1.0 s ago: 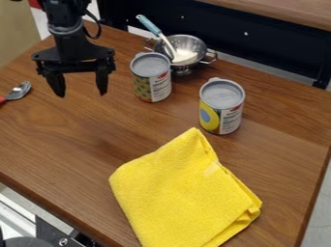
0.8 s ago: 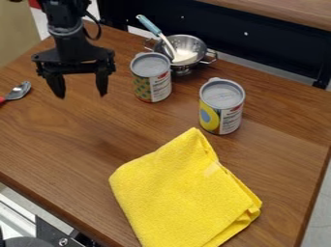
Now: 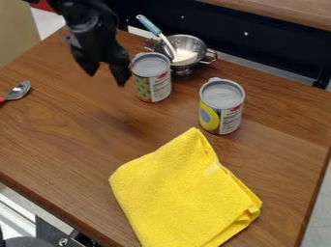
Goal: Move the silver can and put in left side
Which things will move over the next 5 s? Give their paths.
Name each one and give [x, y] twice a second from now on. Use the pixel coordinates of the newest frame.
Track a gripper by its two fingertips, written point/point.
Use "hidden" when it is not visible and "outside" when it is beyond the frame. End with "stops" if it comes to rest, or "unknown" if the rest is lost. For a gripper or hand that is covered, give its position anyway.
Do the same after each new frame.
can with green and yellow patterned label: [151, 77] [151, 77] [151, 77] [151, 77] [150, 77] [149, 78] [148, 79] [146, 81] [141, 89] [133, 97] [117, 104]
black robot gripper: [92, 76]/[122, 86] [101, 53]/[131, 64] [118, 40]/[149, 50] [137, 36]/[166, 46] [140, 39]/[168, 48] [141, 47]/[169, 57] [142, 56]/[170, 67] [143, 63]/[170, 75] [140, 68]/[166, 81] [134, 77]/[159, 93] [122, 85]/[144, 103]

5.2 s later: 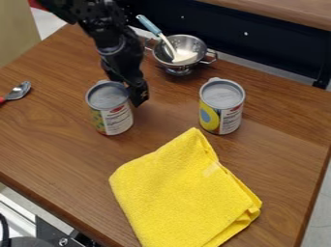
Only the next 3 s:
can with green and yellow patterned label: [110, 107] [83, 118] [65, 129] [52, 137] [47, 139] stops
black robot gripper: [116, 88]/[137, 107] [92, 101]/[111, 121] [76, 112]/[93, 133] [63, 121]/[80, 142] [63, 106]/[86, 125] [71, 87]/[100, 104] [86, 81]/[119, 94]

